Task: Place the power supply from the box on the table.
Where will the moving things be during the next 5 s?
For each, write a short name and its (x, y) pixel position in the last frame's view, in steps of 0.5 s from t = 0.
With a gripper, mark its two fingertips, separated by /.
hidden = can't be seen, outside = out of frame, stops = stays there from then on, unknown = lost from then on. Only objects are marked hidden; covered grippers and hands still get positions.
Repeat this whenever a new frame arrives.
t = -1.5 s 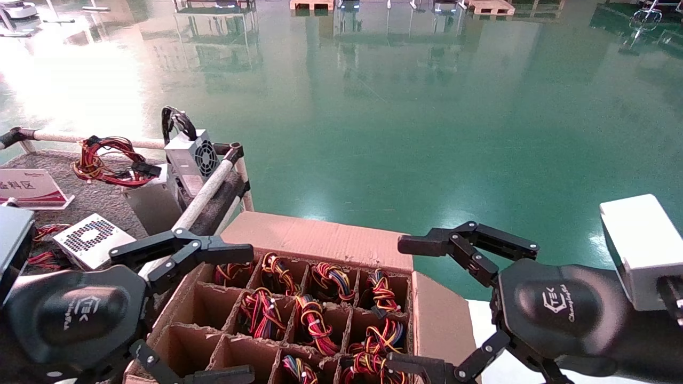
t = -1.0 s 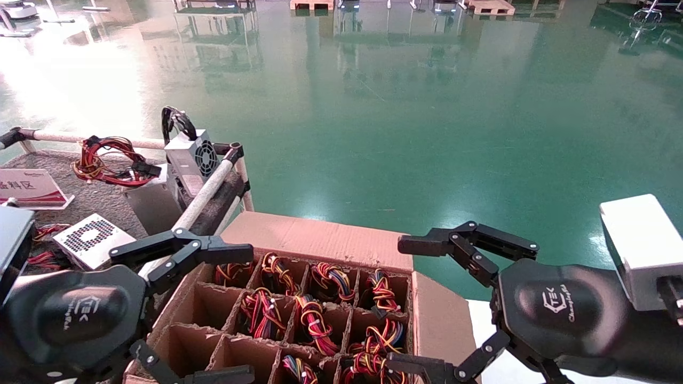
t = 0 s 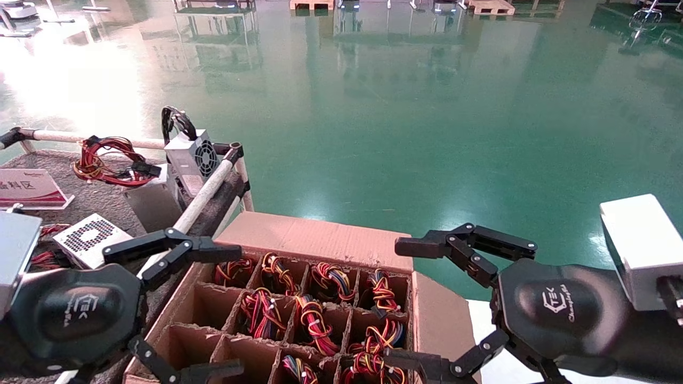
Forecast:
left gripper: (241, 252)/(242, 367) (236, 251)/(236, 352) (231, 250)/(229, 337) (235, 252)/(227, 330) (242, 253)/(233, 329) (250, 255)/(240, 327) (256, 255)/(247, 324) (260, 254)/(249, 322) stops
right gripper: (396, 246)/(384, 357) (387, 262)/(379, 335) (378, 277)/(374, 312) (375, 287)/(374, 298) stops

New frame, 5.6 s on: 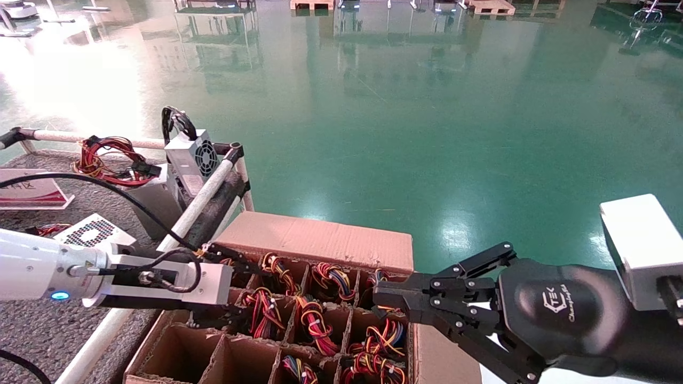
silver power supply with coloured cables: (263, 320) (263, 320) (263, 318) (264, 309) (260, 291) (254, 236) (229, 153) (162, 117) (104, 77) (33, 93) (16, 121)
left gripper: (268, 274)/(256, 306) (266, 289)/(259, 300) (265, 283)/(257, 293) (257, 235)/(252, 250) (247, 181)/(241, 198) (225, 92)/(219, 111) (176, 0)/(171, 13) outside outside outside outside

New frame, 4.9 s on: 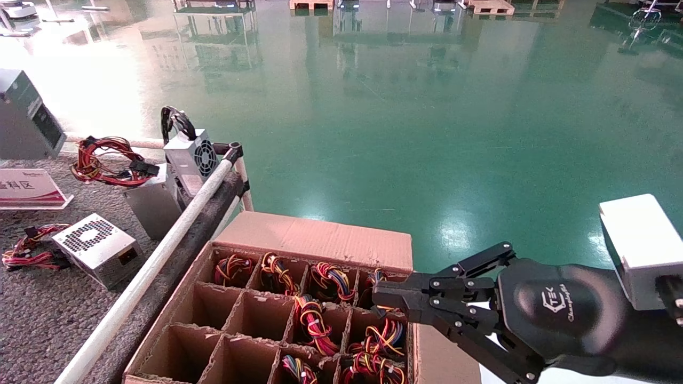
silver power supply with coloured cables: (17, 112) (13, 156) (37, 166) (58, 176) (85, 171) (98, 164) (102, 168) (104, 176) (102, 186) stops
left gripper: outside outside outside (14, 61)/(10, 74) (45, 63)/(40, 74) (64, 43)/(58, 54) (59, 51)/(54, 62) (50, 67)/(46, 78) (48, 94)/(43, 103) (54, 104)/(48, 113) (55, 115)/(49, 124)

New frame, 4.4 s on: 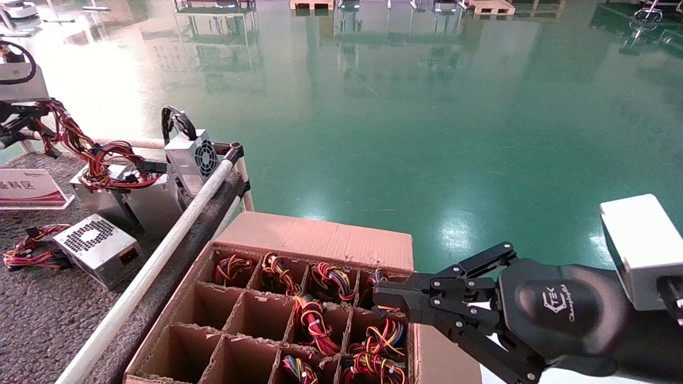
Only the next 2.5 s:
left gripper: (53, 101)/(48, 111) (55, 112)/(49, 122) (56, 123)/(50, 132) (58, 132)/(51, 141) (60, 138)/(52, 145) (62, 141)/(52, 148)

